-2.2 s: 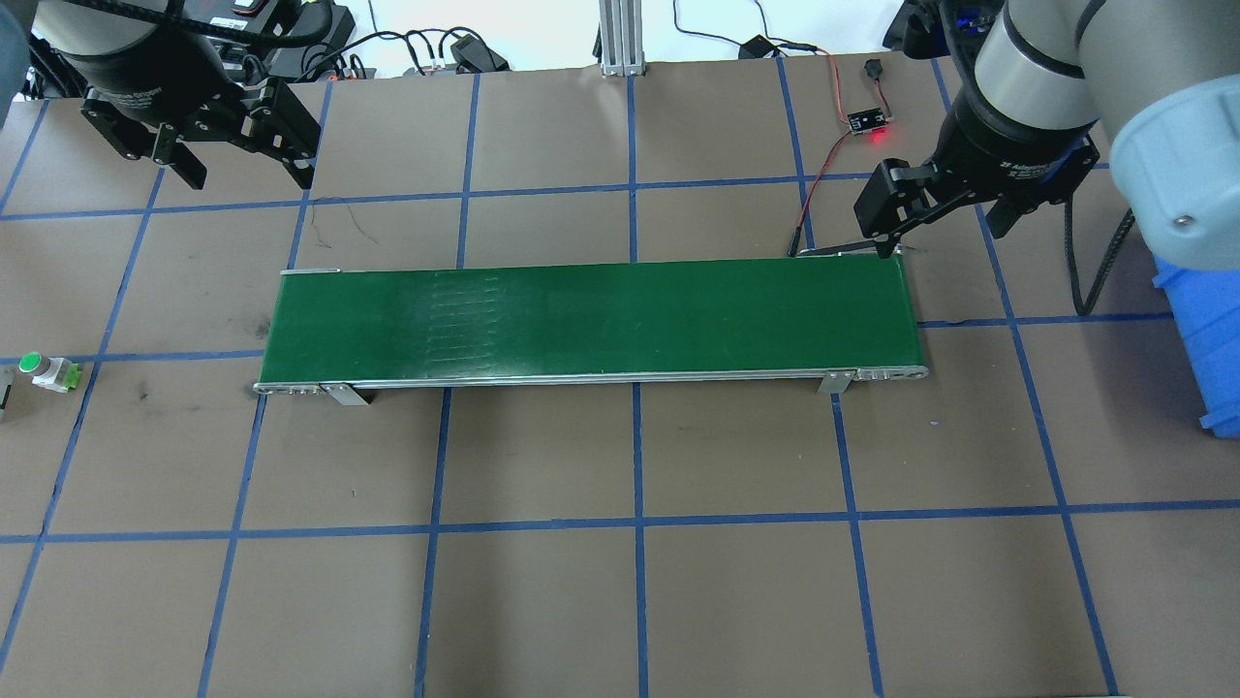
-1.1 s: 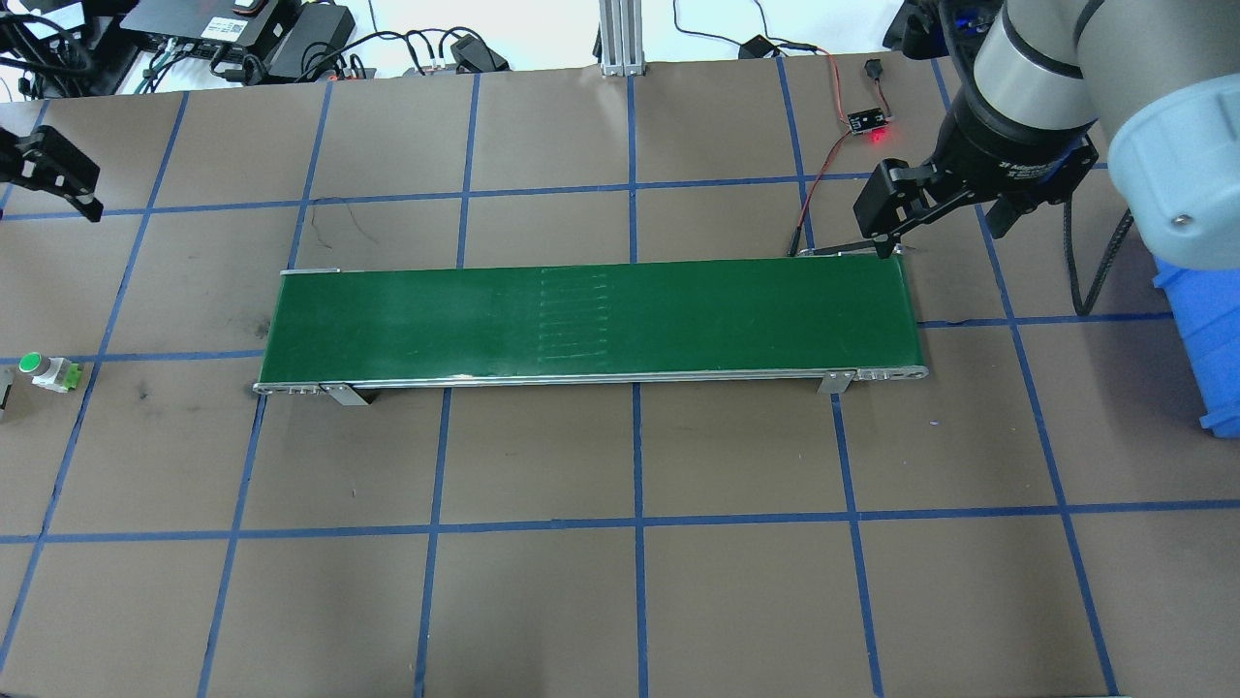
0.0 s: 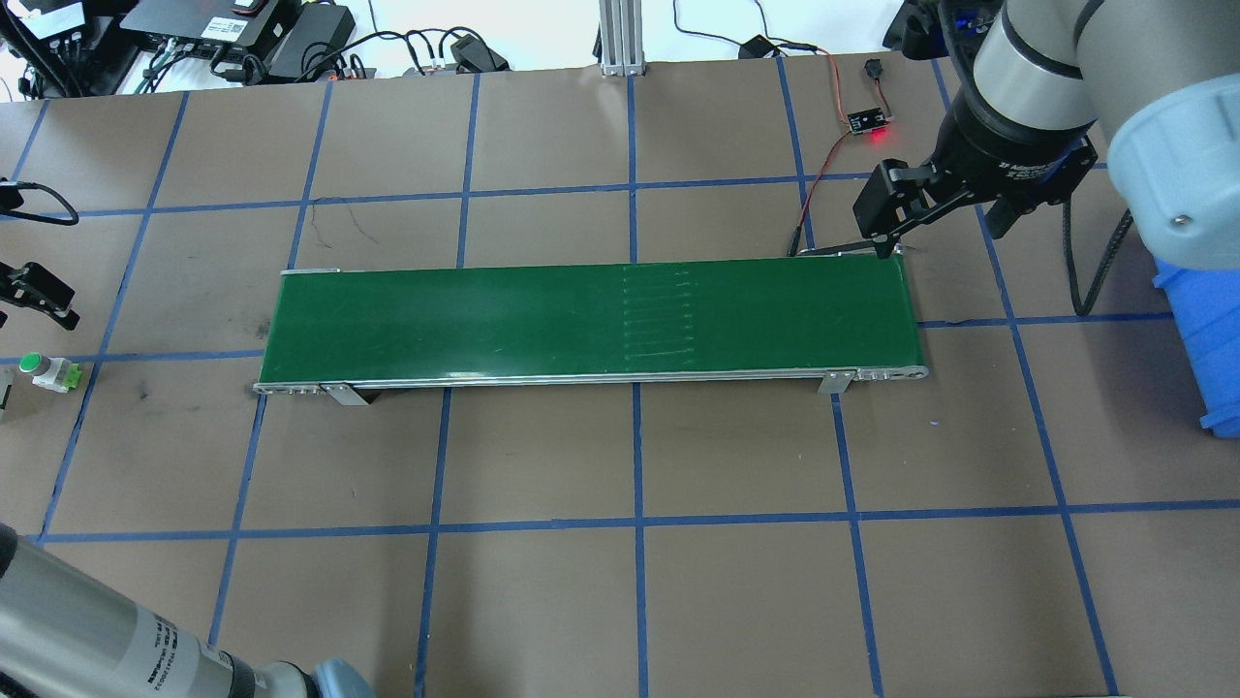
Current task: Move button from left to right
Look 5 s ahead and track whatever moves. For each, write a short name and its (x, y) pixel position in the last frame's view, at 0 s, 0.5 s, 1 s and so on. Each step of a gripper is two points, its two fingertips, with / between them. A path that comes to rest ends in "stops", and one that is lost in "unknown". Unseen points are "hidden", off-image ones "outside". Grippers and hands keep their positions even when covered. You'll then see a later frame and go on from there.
green push button with white body: (52, 372) (52, 372) (52, 372) (52, 372) (52, 372) (50, 370) (40, 335) (96, 276) (201, 256) (258, 276) (277, 292)
left gripper: (0, 328)/(74, 328) (4, 354)/(80, 356) (15, 378)/(86, 382) (16, 380)/(68, 390) (28, 380)/(73, 392) (33, 380)/(68, 389) (25, 350)/(56, 355) (81, 295)/(114, 298) (189, 272)/(222, 273) (245, 291)/(277, 290) (264, 305)/(295, 303)

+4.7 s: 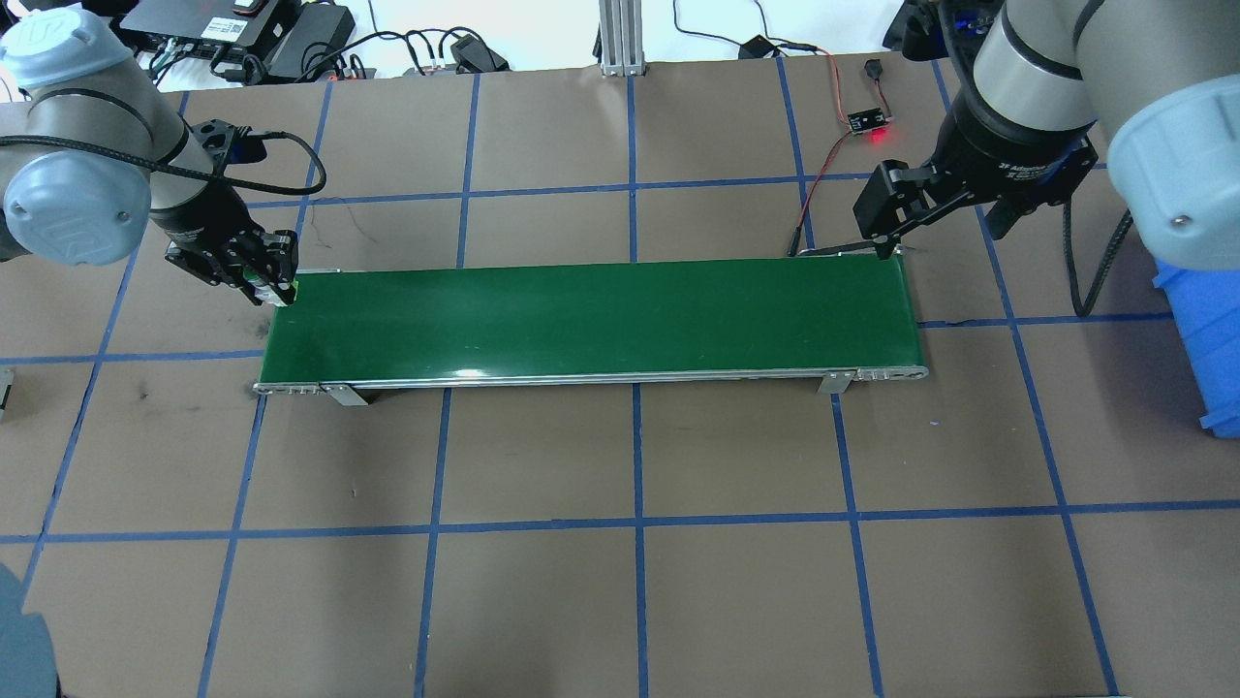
green push button with white body: (271, 289) (284, 295) (310, 299) (347, 299) (391, 297) (420, 297) (479, 295) (528, 292) (574, 291) (622, 291) (662, 289)
left gripper: (258, 302)/(289, 301) (269, 306)/(301, 304) (264, 312)/(314, 307) (247, 316)/(326, 310) (227, 313)/(321, 305) (207, 288)/(306, 282) (188, 289)/(290, 281) (178, 283)/(283, 276) (166, 276)/(274, 271) (157, 272)/(265, 268) (155, 271)/(263, 269)
right gripper: (885, 254)/(996, 237) (885, 254)/(996, 237) (885, 253)/(997, 235) (885, 252)/(998, 235) (885, 250)/(998, 233) (885, 248)/(998, 231) (859, 223)/(961, 211) (829, 228)/(921, 224) (808, 235)/(896, 238) (769, 239)/(854, 258) (726, 239)/(808, 270)

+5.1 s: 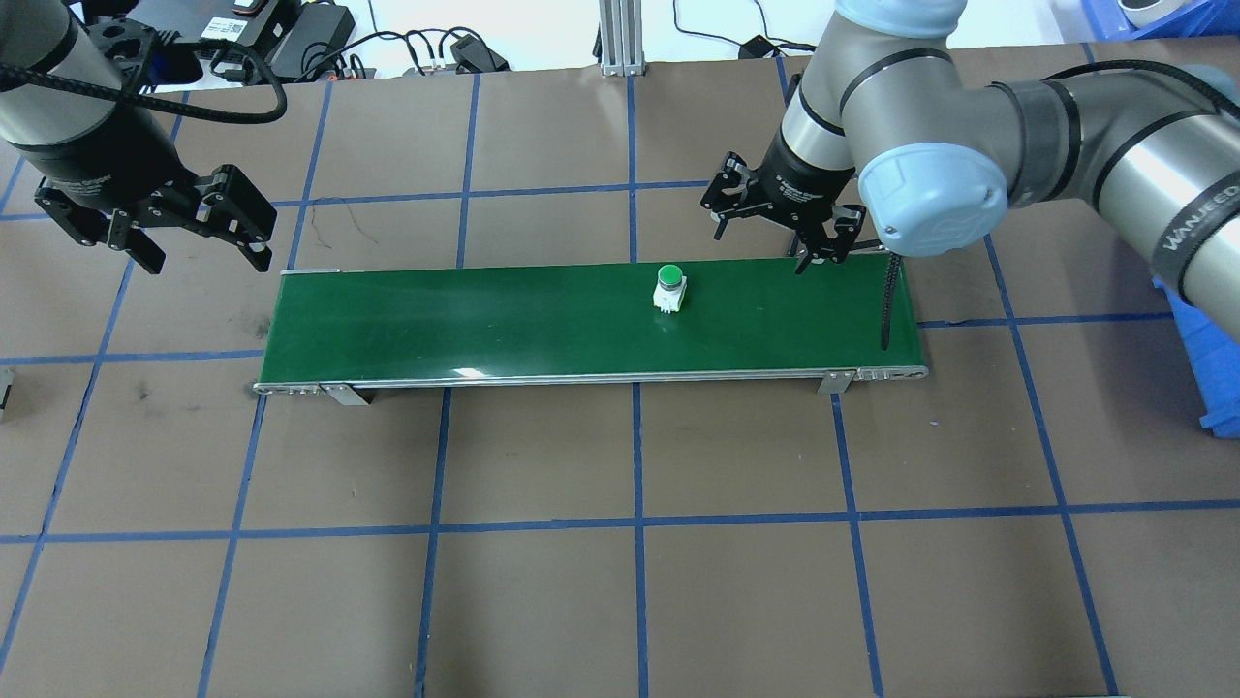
green push button with white body: (670, 289) (724, 287) (770, 287) (828, 280) (929, 237) (1071, 217) hidden hidden hidden hidden hidden
right gripper: (717, 239)/(798, 271) (695, 244)/(770, 276) (731, 285)/(804, 306) (808, 283)/(843, 293) (909, 240)/(946, 245) (1050, 219)/(1087, 224) outside outside outside outside outside

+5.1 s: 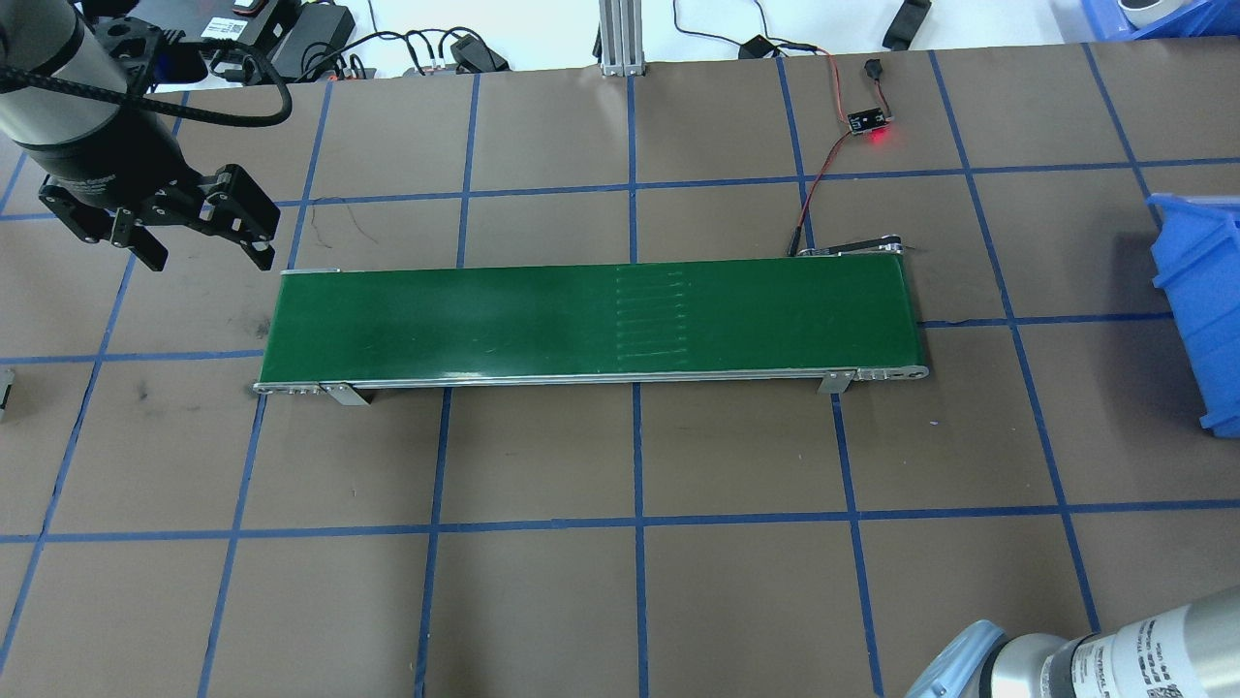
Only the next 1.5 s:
right gripper: outside outside (1119, 179)/(1231, 147) (963, 180)/(1073, 140)

